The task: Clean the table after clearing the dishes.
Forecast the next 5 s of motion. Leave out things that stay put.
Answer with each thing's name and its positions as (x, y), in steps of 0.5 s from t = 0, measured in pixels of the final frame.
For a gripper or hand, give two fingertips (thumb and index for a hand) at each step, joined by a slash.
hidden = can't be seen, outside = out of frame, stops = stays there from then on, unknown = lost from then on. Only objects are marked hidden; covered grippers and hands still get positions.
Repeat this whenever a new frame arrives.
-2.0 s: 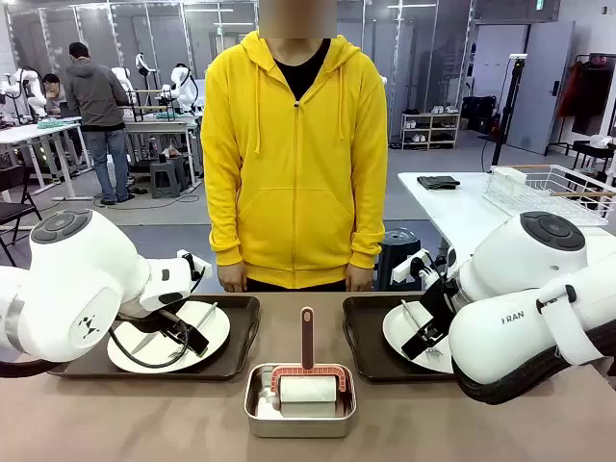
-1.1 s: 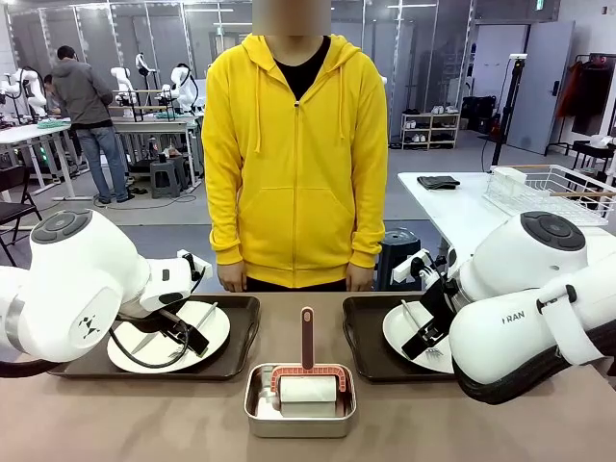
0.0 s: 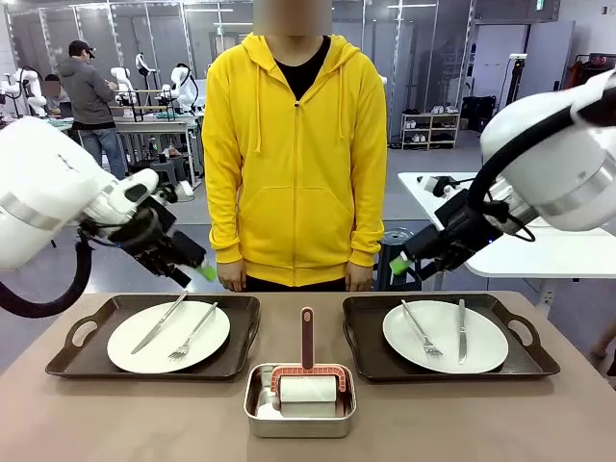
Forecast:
dark brown tray: (157, 337) (157, 337) (157, 337) (157, 337) (157, 337) (157, 337) (158, 336) (219, 294) (370, 233) (441, 208) (456, 206)
white plate: (168, 336) (168, 336) (168, 336) (168, 336) (168, 336) (168, 336) (169, 335) (226, 293) (373, 229) (440, 205) (454, 203)
silver knife: (160, 322) (160, 322) (160, 322) (160, 322) (160, 322) (160, 322) (161, 321) (213, 284) (351, 228) (430, 207) (446, 206)
silver fork: (193, 332) (193, 332) (193, 332) (193, 332) (193, 332) (193, 332) (194, 331) (249, 289) (385, 225) (440, 200) (450, 198)
hand on the left: (244, 286)/(239, 292) (244, 286)/(238, 292) (244, 286)/(238, 292) (234, 287)/(227, 293) (175, 291)/(164, 298) (115, 295)/(100, 304) (122, 302)/(105, 304) (166, 269)/(150, 274) (307, 239)/(298, 244) (419, 225)/(409, 229) (439, 223)/(429, 227)
hand on the right: (347, 287)/(353, 293) (347, 287)/(353, 293) (347, 287)/(353, 293) (340, 288)/(346, 294) (300, 293)/(308, 303) (260, 297)/(269, 311) (250, 304)/(263, 312) (290, 269)/(303, 275) (378, 212)/(390, 211) (404, 192)/(413, 189) (410, 188)/(417, 188)
robot's left gripper: (212, 276)/(189, 281) (146, 218)/(150, 249) (34, 253)/(46, 289) outside outside outside outside outside outside (96, 237)/(95, 245) (156, 260)/(157, 244)
robot's right gripper: (418, 276)/(393, 267) (441, 265)/(434, 233) (557, 290)/(553, 252) outside outside stops

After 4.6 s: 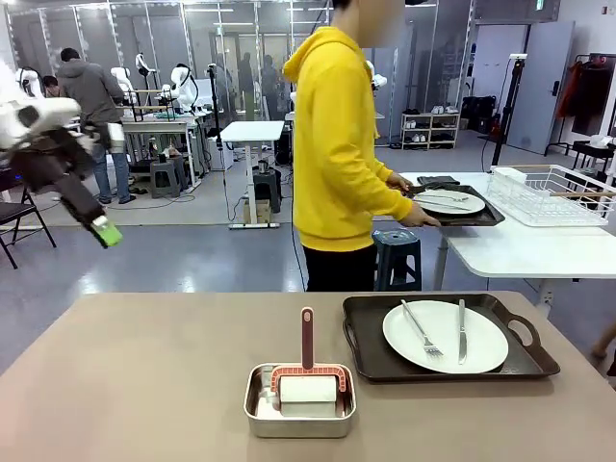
dark brown tray: (450, 205) (457, 206) (464, 208) stops
white plate: (449, 202) (455, 204) (461, 205) stops
silver knife: (442, 205) (447, 206) (453, 206) (456, 207) (456, 207) (458, 203) (465, 180) (465, 155) (469, 144) (469, 134) (473, 141)
silver fork: (446, 197) (451, 199) (457, 200) stops
dark grey cloth: (438, 182) (438, 182) (438, 182) (438, 182) (438, 182) (439, 176) (451, 152) (471, 150) (462, 148) (457, 132) (456, 145)
hand on the left: (439, 223)/(428, 226) (439, 223)/(429, 227) (438, 223)/(430, 228) (442, 220)/(434, 225) (451, 212)/(444, 216) (461, 201)/(455, 205) (472, 178)/(467, 187) (466, 155)/(463, 166) (463, 149)/(460, 158) (467, 137)/(464, 145) (466, 141)/(464, 149)
hand on the right: (406, 190)/(414, 188) (411, 188)/(418, 188) (415, 186)/(421, 188) (418, 185)/(423, 188) outside outside (445, 140)/(442, 147) (459, 132)/(459, 141) (453, 144)/(461, 148) (442, 134)/(453, 133) (449, 140)/(462, 139)
robot's left gripper: (112, 242)/(111, 245) (168, 264)/(171, 246) (198, 287)/(204, 266) (195, 284)/(201, 264) (234, 301)/(239, 282) (275, 323)/(280, 309) (293, 332)/(298, 321) (308, 340)/(311, 329) (306, 341)/(309, 335) (307, 343)/(308, 341) (309, 347)/(310, 346)

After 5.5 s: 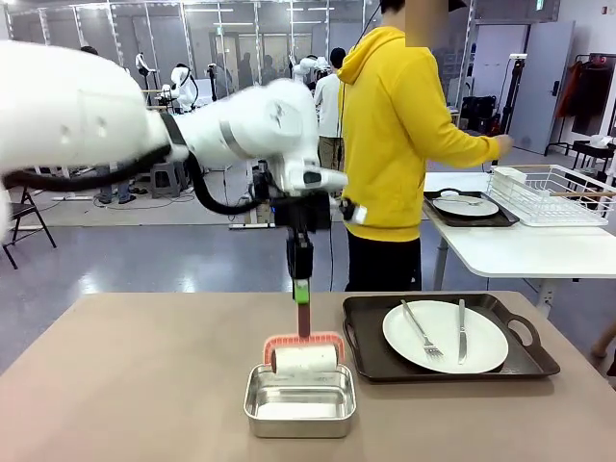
silver knife: (506, 144) (512, 172) stops
silver fork: (460, 201) (460, 201) (460, 201) (462, 190) (464, 172) (466, 160) (468, 149) (469, 146) (462, 144) (488, 131) (509, 152)
pink lint roller: (304, 336) (269, 285) (264, 289) (247, 303) (215, 326) (209, 342) (209, 356) (187, 361) (146, 367) (104, 373) (52, 377)
dark grey cloth: (438, 154) (432, 162) (432, 163) (442, 164) (458, 165) (461, 158) (460, 148) (463, 146) (455, 148) (444, 149) (433, 154)
hand on the left: (511, 141)/(509, 149) (519, 164)/(513, 174) (480, 187)/(473, 194) (460, 188)/(452, 195) (466, 169)/(459, 179) (468, 158)/(462, 168) (469, 148)/(465, 157) (468, 146)/(464, 156) (463, 146)/(460, 155) (489, 136)/(487, 145) (511, 147)/(509, 157)
hand on the right: outside outside outside outside (449, 154)/(458, 160) (450, 148)/(460, 152) (451, 141)/(462, 143) (452, 139)/(464, 141) (448, 139)/(460, 141) outside (431, 151)/(437, 157)
robot's left gripper: (304, 305)/(303, 303) (264, 248)/(257, 247) (260, 252)/(252, 252) (245, 248)/(236, 248) (198, 292)/(189, 294) (201, 320)/(192, 323) (197, 329)/(189, 333) (177, 337)/(169, 340) (121, 346)/(113, 350) (76, 354)/(68, 359) (28, 355)/(18, 358)

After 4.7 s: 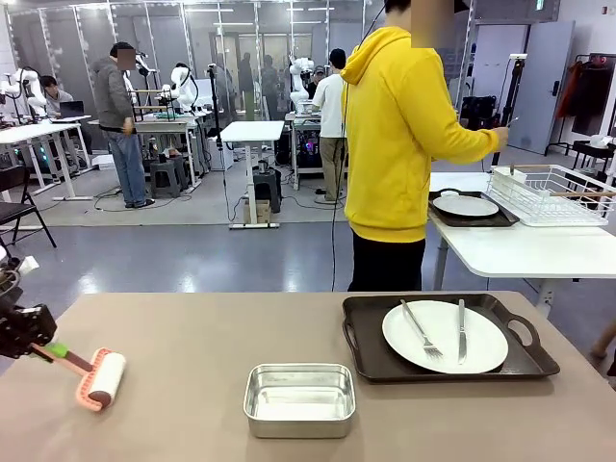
white plate: (465, 206) (465, 206) (465, 206) (467, 200) (470, 194) (485, 182) (492, 177) (485, 176) (476, 174) (469, 171) (497, 154)
silver fork: (505, 129) (511, 167) (511, 174) stops
pink lint roller: (88, 375) (28, 378) (20, 371) (43, 337) (66, 303) (75, 289) (75, 289) (93, 282) (141, 279) (256, 309) (305, 323)
dark grey cloth: (438, 150) (430, 157) (430, 162) (439, 160) (447, 159) (467, 160) (465, 172) (455, 177) (454, 173) (450, 167) (445, 169)
hand on the left: (507, 130)/(505, 140) (514, 159)/(512, 169) (495, 167)/(490, 176) (490, 175)/(484, 185) (485, 184)/(478, 194) (488, 176)/(481, 185) (493, 168)/(486, 179) (489, 167)/(482, 180) (483, 165)/(476, 178) (480, 161)/(473, 173) (507, 144)/(500, 155)
hand on the right: outside (431, 151)/(437, 157) outside outside (448, 144)/(455, 152) (459, 153)/(471, 156) outside outside outside outside (438, 169)/(449, 172)
robot's left gripper: (57, 356)/(49, 361) (11, 355)/outside (2, 346)/outside (30, 275)/(19, 273) (63, 264)/(53, 261) (60, 262)/(50, 260) (60, 262)/(50, 260) (60, 262)/(50, 260) (140, 242)/(134, 237) (280, 260)/(281, 252) (302, 302)/(305, 295)

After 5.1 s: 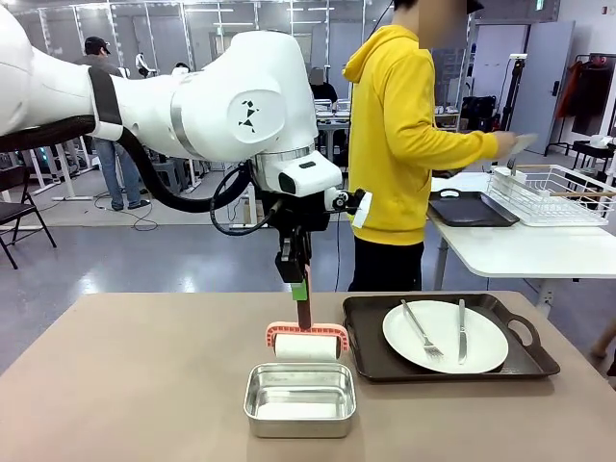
white plate: (507, 149) (545, 153) (576, 159) (577, 172) (578, 179) stops
pink lint roller: (306, 323) (300, 341) (296, 356) (298, 364) stops
dark grey cloth: (444, 170) hidden hidden hidden hidden hidden hidden (441, 183) stops
hand on the left: (516, 139)/(509, 150) (559, 130)/(554, 141) (595, 126)/(591, 137) (600, 141)/(595, 152) (572, 168)/(565, 178) (496, 209)/(486, 220) (451, 223)/(442, 233) (426, 227)/(419, 236) (420, 231)/(413, 239) (400, 235)/(393, 242) (291, 244)/(285, 252)
hand on the right: (438, 169)/(449, 172) outside outside outside outside outside outside outside outside (398, 220)/(400, 226) (379, 238)/(380, 245)
robot's left gripper: (302, 298)/(305, 291) (302, 304)/(304, 297) (296, 330)/(298, 324) (300, 340)/(302, 334) (299, 342)/(300, 337) (299, 342)/(301, 333) (299, 341)/(304, 322) (300, 331)/(306, 309) stops

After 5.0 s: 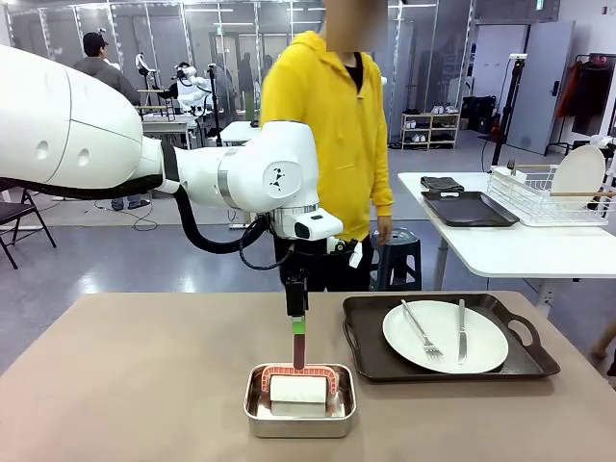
dark brown tray: (447, 338) (447, 338) (447, 338) (447, 338) (447, 338) (447, 338) (447, 338) (447, 338) (447, 338) (442, 335) (426, 324)
white plate: (446, 337) (446, 337) (446, 337) (446, 337) (446, 337) (446, 337) (446, 337) (446, 337) (446, 337) (441, 334) (427, 322)
silver fork: (422, 330) (422, 330) (422, 330) (422, 330) (422, 330) (422, 330) (422, 330) (422, 330) (422, 330) (418, 327) (405, 318)
silver knife: (462, 332) (462, 332) (462, 332) (462, 332) (462, 332) (462, 332) (462, 332) (462, 332) (462, 332) (458, 329) (444, 317)
hand on the left: (291, 244)/(285, 252) (259, 262)/(255, 269) (249, 275)/(245, 281) (250, 282)/(245, 289) (238, 288)/(232, 295) (227, 289)/(221, 296) (228, 289)/(222, 296) (241, 288)/(235, 295) (286, 279)/(281, 288) (323, 294)/(316, 302) (335, 302)/(326, 310)
hand on the right: (379, 238)/(380, 245) (354, 257)/(357, 264) (350, 276)/(353, 283) (357, 285)/(360, 292) (351, 288)/(357, 295) (337, 288)/(343, 295) (338, 288)/(344, 295) (344, 288)/(349, 295) (394, 282)/(405, 291) (446, 290)/(460, 295) (460, 288)/(475, 289)
robot's left gripper: (300, 332)/(305, 309) (298, 312)/(298, 297) (250, 228)/(247, 248) (113, 235)/(118, 268) (6, 260)/(23, 292) outside stops

